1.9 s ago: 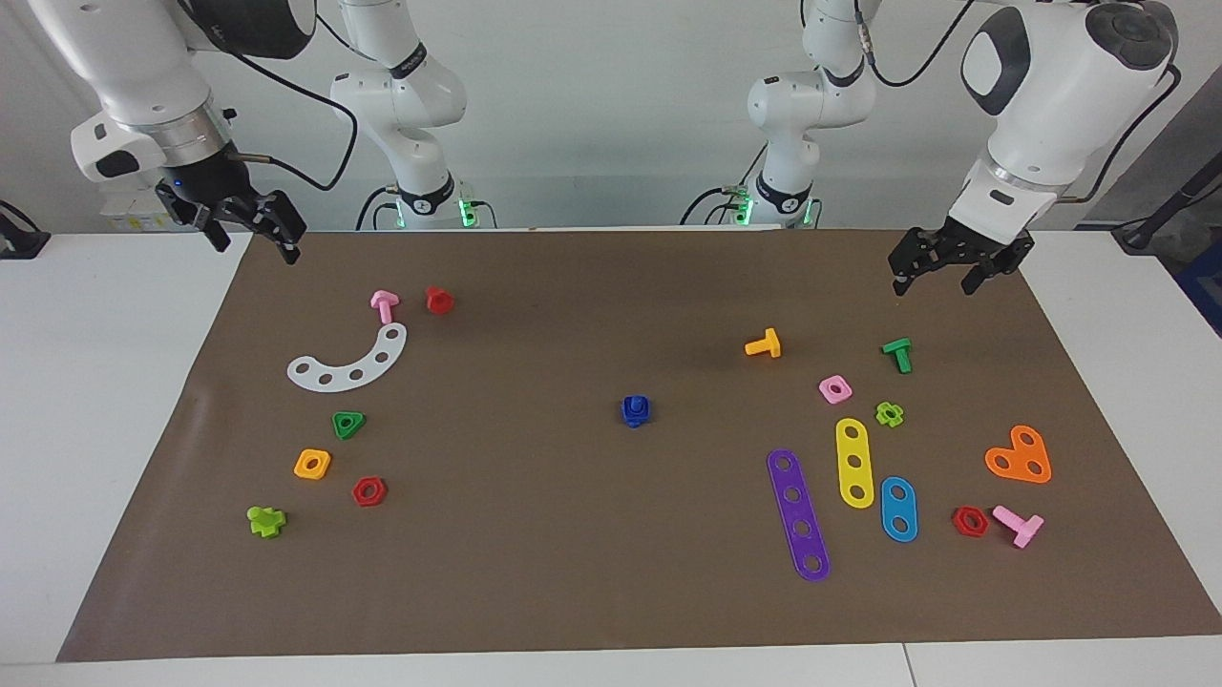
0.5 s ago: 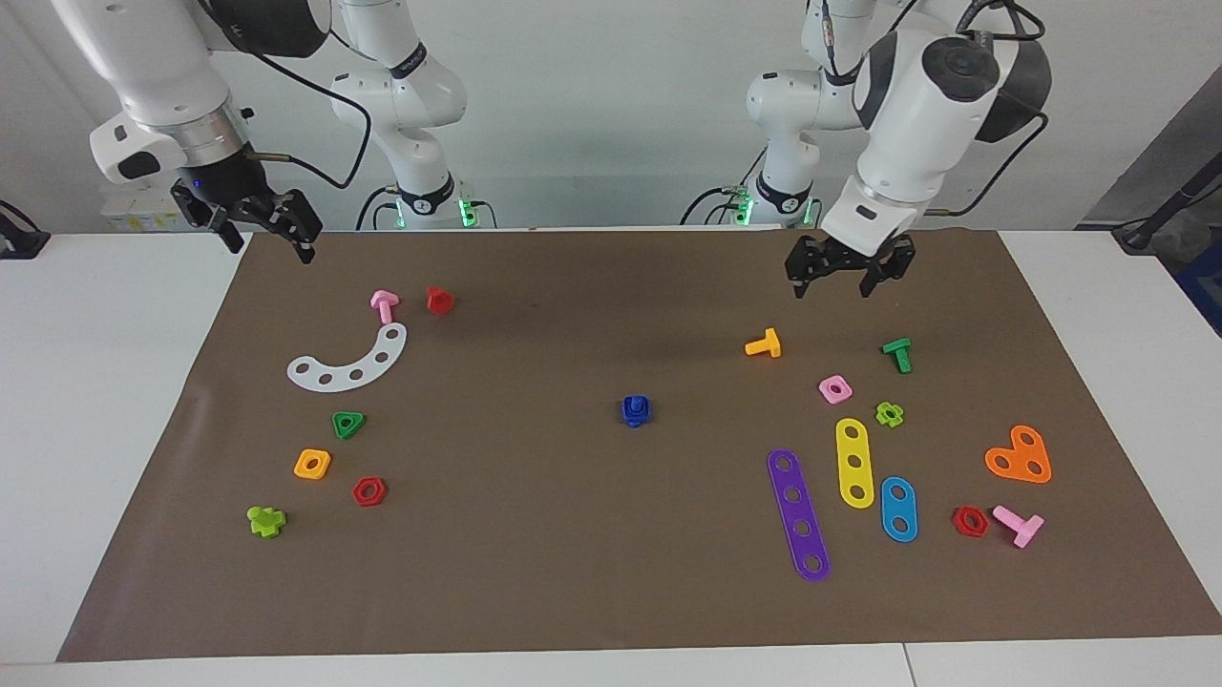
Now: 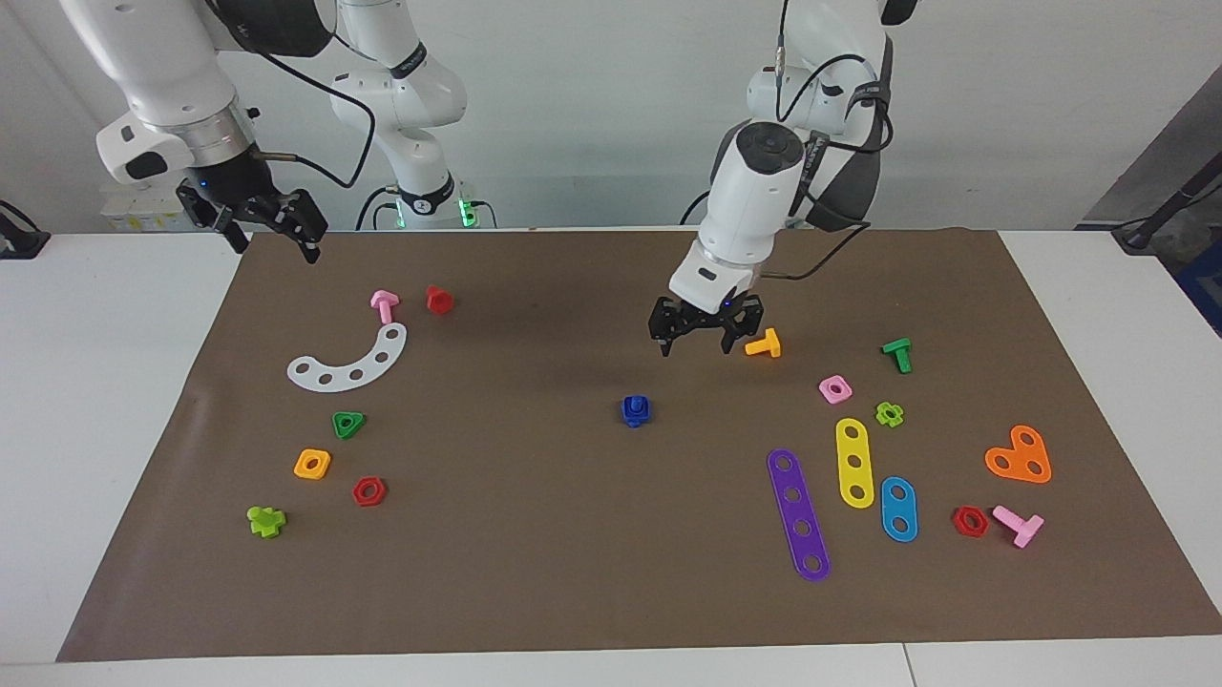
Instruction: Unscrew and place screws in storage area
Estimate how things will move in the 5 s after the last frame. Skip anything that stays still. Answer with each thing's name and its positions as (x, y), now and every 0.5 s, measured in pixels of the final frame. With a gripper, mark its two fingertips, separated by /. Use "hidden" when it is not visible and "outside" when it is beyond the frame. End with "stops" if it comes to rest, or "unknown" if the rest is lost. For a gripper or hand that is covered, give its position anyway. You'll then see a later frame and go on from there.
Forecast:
robot's left gripper: (670, 350)/(725, 347) (619, 395)/(670, 392) (622, 411)/(669, 409) (616, 413)/(659, 413) (618, 411)/(657, 411) (621, 410)/(654, 410) (624, 409)/(652, 409) (627, 407)/(652, 407) stops

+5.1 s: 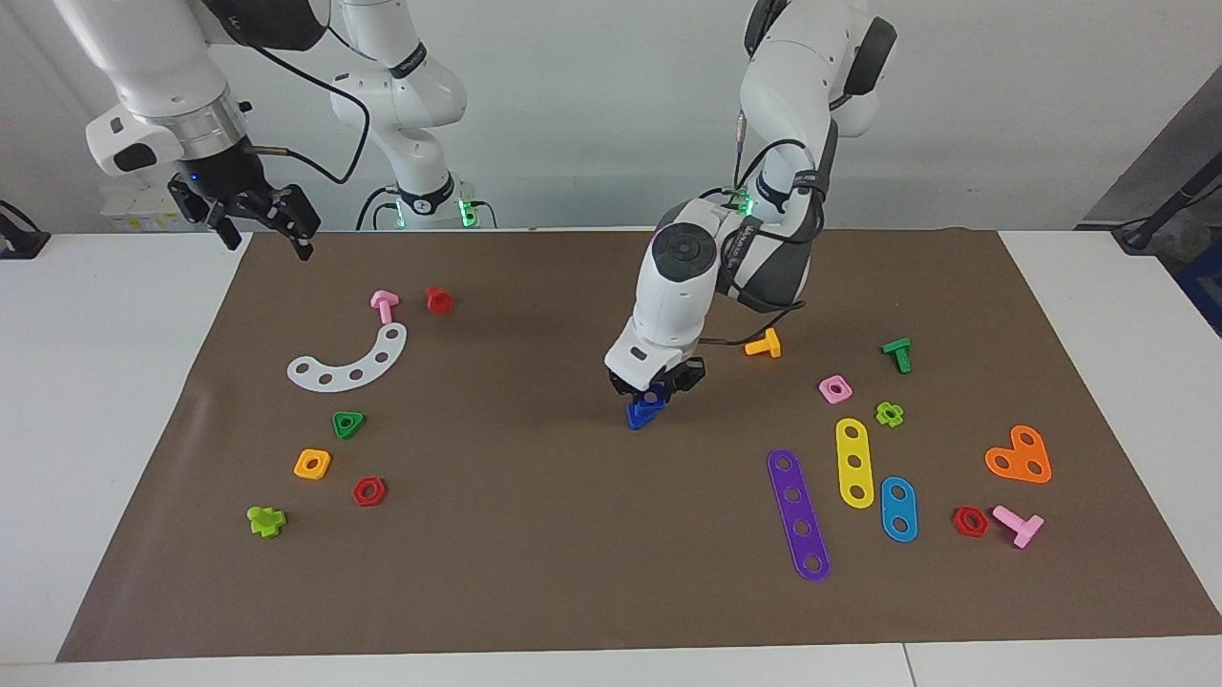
blue square nut: (653, 395) (741, 405) (799, 412) stops
blue triangle-head screw: (640, 414) (640, 414) (640, 414) (640, 414) (640, 414) (640, 414) (640, 414) (640, 414) (584, 414) (493, 418) (401, 421)
robot's left gripper: (636, 399)/(663, 398) (709, 402)/(737, 401) (785, 409)/(811, 412) (777, 398)/(829, 405) (877, 351)/(939, 353) (927, 304)/(991, 303) (905, 306)/(969, 307) (925, 310)/(988, 308) (935, 302)/(999, 299) (938, 258)/(1003, 256) (938, 269)/(1003, 266)
robot's right gripper: (237, 244)/(304, 254) (241, 251)/(309, 260) (406, 318)/(474, 314) (574, 378)/(632, 375) (624, 404)/(678, 399) (622, 412)/(655, 409) (621, 411)/(648, 409) (630, 410)/(641, 409) (599, 408)/(611, 408) (417, 411)/(429, 412) (381, 418)/(392, 418)

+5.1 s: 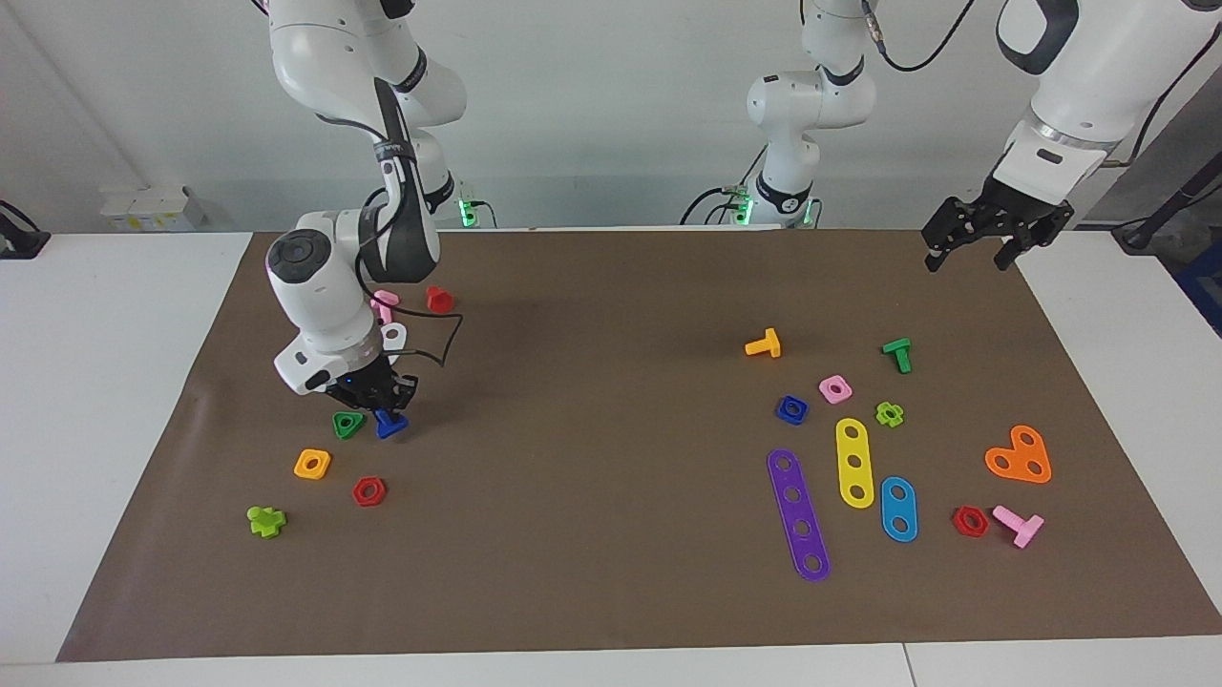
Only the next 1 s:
robot's right gripper: (381, 418)/(392, 418) (349, 415)/(399, 416) (268, 317)/(332, 323)

